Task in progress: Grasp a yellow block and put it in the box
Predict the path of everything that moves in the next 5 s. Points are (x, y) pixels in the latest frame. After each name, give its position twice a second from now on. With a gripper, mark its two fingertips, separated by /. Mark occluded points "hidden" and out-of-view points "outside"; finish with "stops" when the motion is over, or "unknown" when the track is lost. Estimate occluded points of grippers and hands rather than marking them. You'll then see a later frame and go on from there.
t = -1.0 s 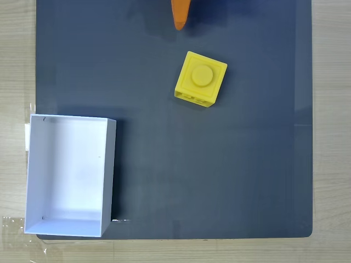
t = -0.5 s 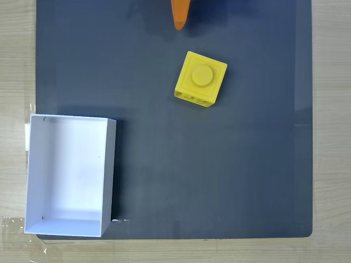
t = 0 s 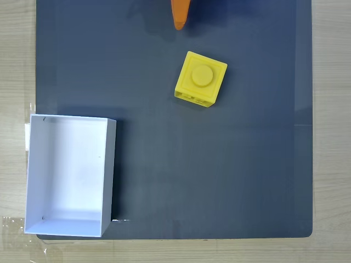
yellow block: (201, 79) (201, 79) (201, 79) (201, 79) (201, 79) (201, 79) (201, 81) (202, 138) (127, 180) (51, 168) (61, 175)
gripper: (180, 26)/(180, 27) (183, 35)/(184, 37) (200, 51)/(204, 55) (186, 47)/(236, 67) (180, 63)/(224, 79) (187, 72)/(230, 86) (190, 77)/(212, 83) (208, 133)/(238, 140) (106, 152)/(119, 174) (57, 152)/(52, 176) (74, 161)/(71, 183)

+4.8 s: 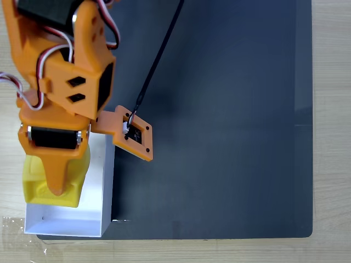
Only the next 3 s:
yellow block: (56, 176) (70, 174) (71, 181) (72, 188) (73, 192) stops
gripper: (66, 161)/(62, 184) (76, 165)/(73, 186) (73, 167)/(67, 209) (98, 141)/(96, 155) (177, 8)/(178, 8) (178, 23)/(178, 23) (177, 26)/(177, 26)

